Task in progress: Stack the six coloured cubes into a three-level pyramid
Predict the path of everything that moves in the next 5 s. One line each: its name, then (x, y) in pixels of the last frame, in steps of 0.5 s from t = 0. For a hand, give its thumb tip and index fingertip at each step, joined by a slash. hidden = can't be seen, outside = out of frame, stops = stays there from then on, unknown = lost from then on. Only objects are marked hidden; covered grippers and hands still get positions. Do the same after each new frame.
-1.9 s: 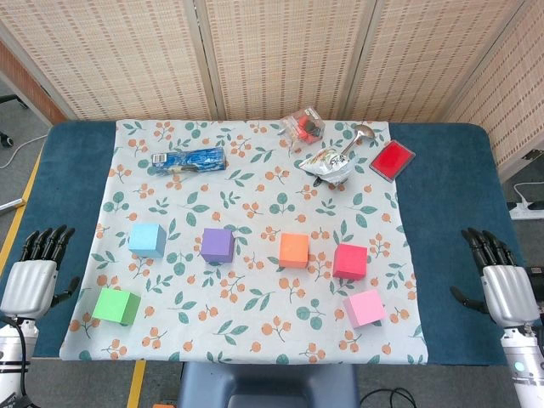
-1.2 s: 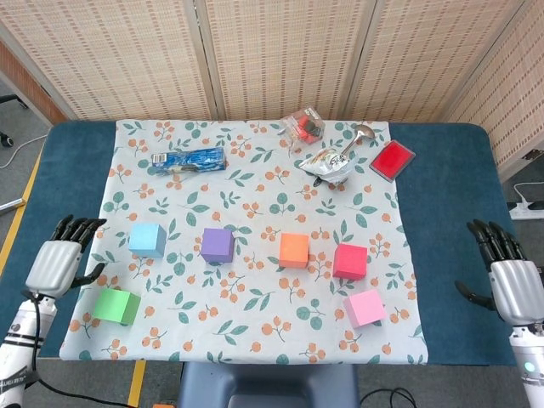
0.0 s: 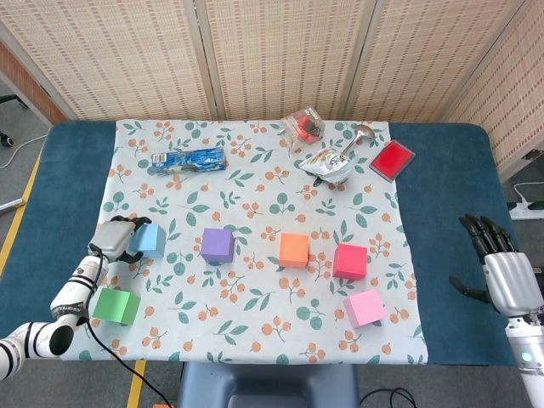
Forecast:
light blue cube: (147, 241) (167, 237) (182, 242) (187, 243) stops
left robot hand: (142, 253)/(151, 222) (160, 251)/(168, 219) (177, 254)/(185, 224) (184, 255)/(192, 224) (185, 256)/(194, 224) (186, 256)/(195, 225) (186, 256)/(196, 224) (186, 258)/(197, 223) (181, 259)/(193, 219) (167, 251)/(179, 209) (173, 247)/(186, 206)
right robot hand: (450, 277)/(460, 218) (452, 278)/(462, 219) (457, 280)/(470, 221) (462, 280)/(474, 222) (463, 280)/(476, 221) (464, 280)/(477, 221) (465, 280)/(479, 222) (466, 280)/(481, 222) (466, 280)/(481, 222) (465, 280)/(479, 221) (462, 279)/(477, 220)

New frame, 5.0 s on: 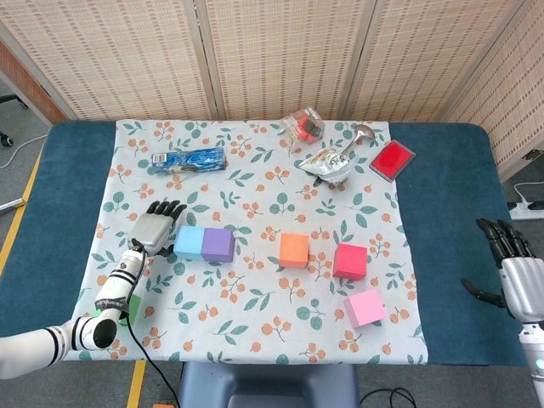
orange cube: (293, 251) (293, 251) (293, 251) (293, 251) (293, 251) (293, 251) (293, 250) (277, 247) (256, 245) (251, 246) (247, 245)
left robot hand: (173, 247)/(186, 206) (176, 247)/(188, 207) (151, 248)/(158, 203) (136, 261)/(142, 214) (132, 268)/(139, 221) stops
right robot hand: (462, 279)/(477, 220) (462, 280)/(478, 221) (405, 274)/(400, 220) (340, 263)/(326, 223) (306, 263)/(292, 226) (300, 265)/(287, 226) (297, 266)/(286, 230) (283, 261)/(270, 228) (262, 258)/(248, 226) (257, 259)/(244, 226) (252, 259)/(241, 226)

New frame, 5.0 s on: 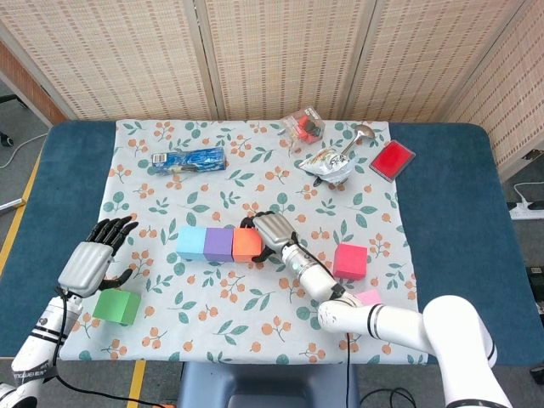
right robot hand: (252, 259)/(241, 226) (251, 259)/(239, 226) (249, 258)/(236, 222) (248, 258)/(234, 217) (248, 258)/(233, 214) (248, 259)/(232, 215) (255, 258)/(236, 212) (269, 251)/(250, 205) (263, 248)/(245, 203) (258, 248)/(240, 201) (260, 255)/(239, 207)

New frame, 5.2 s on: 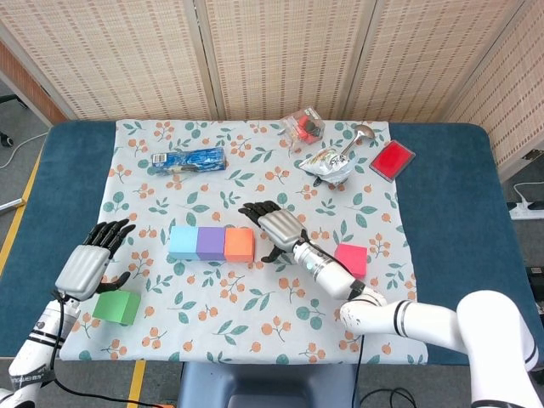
right robot hand: (262, 259)/(239, 210) (249, 262)/(227, 213) (242, 260)/(220, 213) (241, 260)/(219, 213) (242, 260)/(220, 213) (243, 258)/(221, 211) (243, 258)/(222, 212) (243, 259)/(220, 212) (245, 259)/(221, 212) (264, 249)/(241, 201) (255, 244)/(234, 196)

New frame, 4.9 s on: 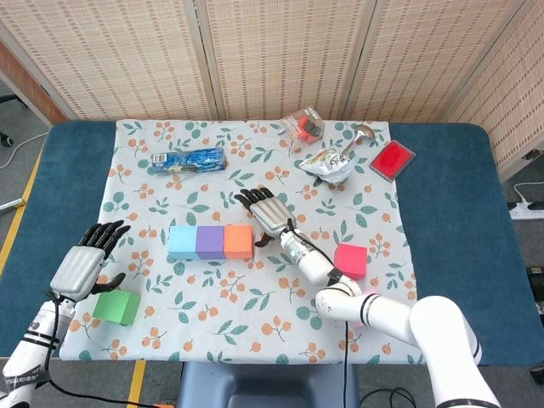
green cube: (116, 306) (116, 306) (116, 306) (116, 306) (116, 306) (121, 300) (147, 246) (175, 229) (187, 230) stops
left robot hand: (124, 274)/(130, 226) (121, 274)/(127, 226) (111, 287)/(120, 241) (102, 313)/(113, 269) (109, 324)/(122, 281) (116, 315)/(125, 282) (141, 262)/(149, 228) (171, 243)/(176, 210) (184, 243)/(189, 211) (187, 244)/(191, 211) (189, 245)/(193, 212)
right robot hand: (256, 244)/(235, 196) (252, 244)/(230, 197) (289, 235)/(269, 183) (377, 239)/(369, 179) (396, 253)/(394, 191) (398, 256)/(398, 194) (403, 256)/(405, 193) (411, 258)/(416, 195) (414, 258)/(421, 195) stops

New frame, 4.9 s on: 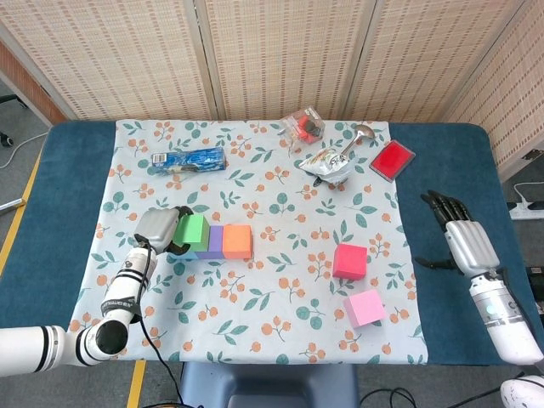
right robot hand: (415, 258)/(422, 196) (416, 258)/(422, 196) (416, 259)/(422, 196) (417, 260)/(423, 196) (419, 258)/(426, 195) (422, 256)/(430, 191) stops

